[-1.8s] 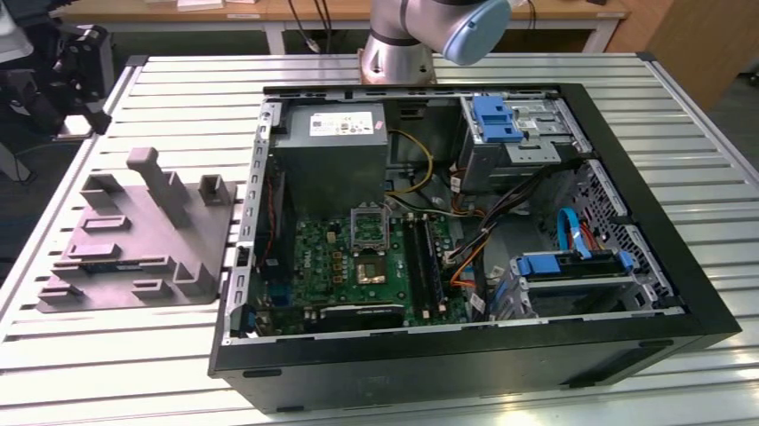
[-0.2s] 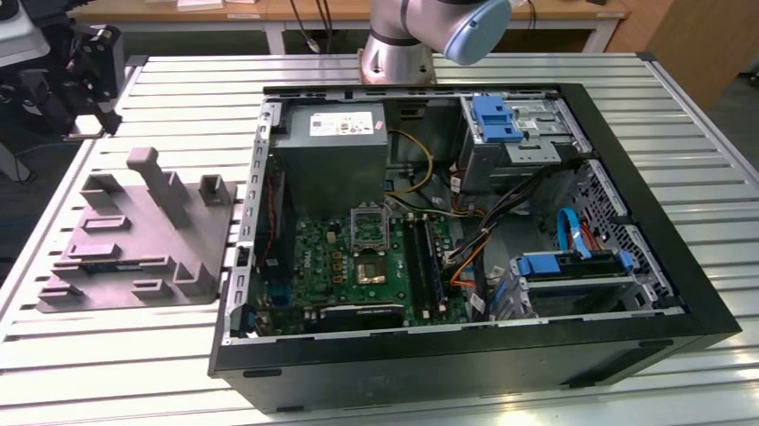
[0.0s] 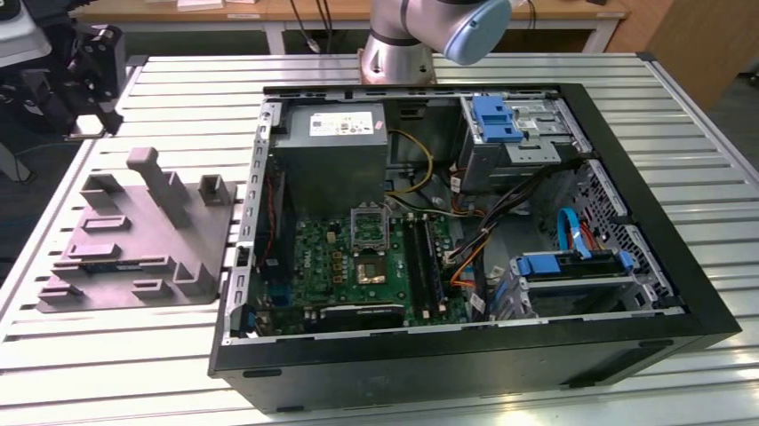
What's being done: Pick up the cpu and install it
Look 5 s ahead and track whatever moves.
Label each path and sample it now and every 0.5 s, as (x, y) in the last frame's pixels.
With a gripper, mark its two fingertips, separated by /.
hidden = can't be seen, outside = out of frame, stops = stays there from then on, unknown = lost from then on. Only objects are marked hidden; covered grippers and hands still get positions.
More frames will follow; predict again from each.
square silver CPU: (89, 125) (92, 125) (93, 125) (95, 125) (96, 125) (97, 125) (99, 125) (101, 125) stops
gripper: (116, 136)/(77, 138) (118, 136)/(80, 138) (121, 136)/(82, 138) (122, 136)/(83, 138) (124, 136)/(85, 138) (125, 136)/(86, 138) (126, 136)/(87, 138) stops

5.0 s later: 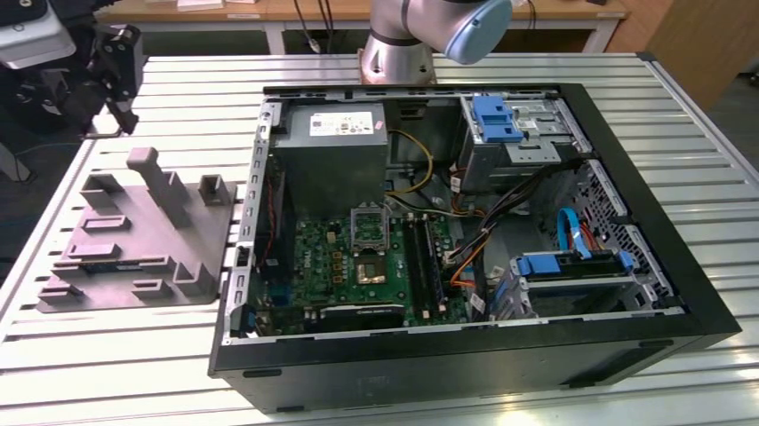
square silver CPU: (106, 125) (108, 125) (111, 125) (113, 125) (116, 125) (119, 125) (122, 125) (124, 125) stops
gripper: (132, 135)/(93, 138) (133, 135)/(95, 137) (136, 135)/(98, 137) (140, 135)/(101, 137) (142, 135)/(104, 137) (145, 135)/(107, 137) (149, 135)/(110, 137) (151, 135)/(113, 137) stops

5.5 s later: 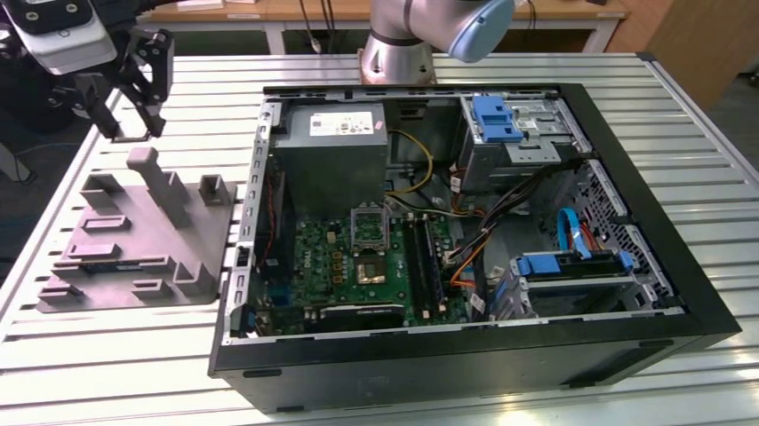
square silver CPU: (132, 130) (133, 133) (134, 137) (138, 137) (144, 137) (148, 137) (149, 137) (150, 137) (152, 137) (157, 137) (160, 137)
gripper: (158, 139)/(120, 141) (159, 142)/(120, 144) (160, 145)/(121, 148) (164, 145)/(125, 148) (170, 145)/(131, 147) (175, 145)/(136, 147) (177, 145)/(138, 147) (177, 145)/(138, 147) (179, 145)/(140, 147) (183, 145)/(144, 147) (186, 144)/(148, 147)

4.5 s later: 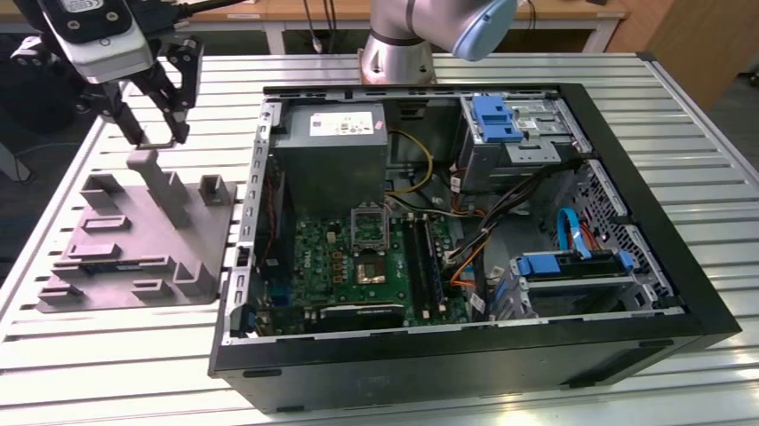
square silver CPU: (157, 137) (160, 137) (164, 137) (166, 137) (168, 137) (170, 137) (171, 137) (172, 137) stops
gripper: (183, 145)/(144, 147) (186, 144)/(148, 147) (189, 144)/(151, 146) (192, 144)/(153, 146) (195, 144)/(156, 146) (196, 144)/(158, 146) (197, 144)/(159, 146) (198, 144)/(159, 146) stops

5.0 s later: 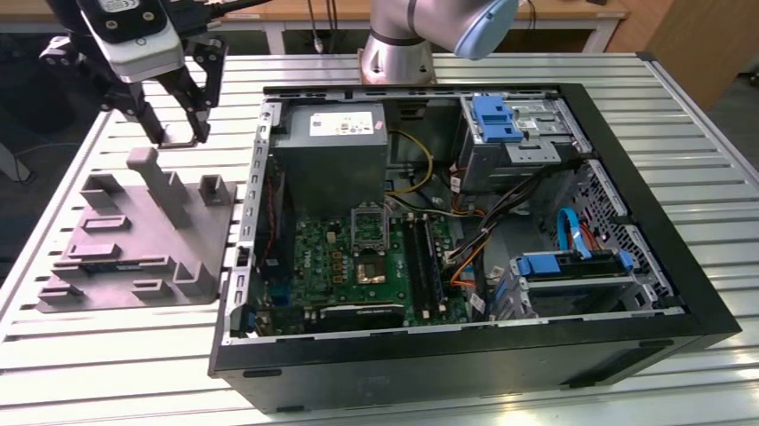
square silver CPU: (178, 136) (180, 136) (182, 136) (184, 136) (186, 136) (188, 136) (190, 136) (192, 136) (194, 136) (197, 136) (202, 136)
gripper: (204, 144)/(165, 146) (207, 143)/(168, 145) (208, 143)/(170, 145) (210, 143)/(172, 145) (212, 143)/(173, 145) (214, 143)/(175, 145) (215, 143)/(177, 145) (217, 143)/(179, 145) (220, 143)/(181, 145) (222, 143)/(184, 145) (227, 142)/(189, 144)

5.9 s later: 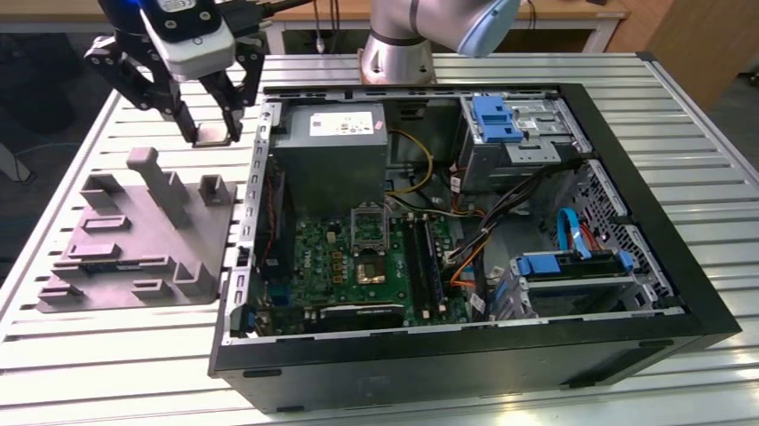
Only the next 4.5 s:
square silver CPU: (211, 135) (215, 135) (219, 136) (223, 137) (227, 137) (232, 137) (237, 137) (242, 136) (247, 136) (250, 136)
gripper: (236, 142)/(198, 144) (244, 142)/(206, 144) (251, 142)/(213, 144) (252, 144)/(214, 146) (253, 144)/(215, 146) (256, 144)/(218, 146) (262, 144)/(224, 146) (267, 144)/(229, 146) (271, 144)/(233, 145) (274, 143)/(237, 145)

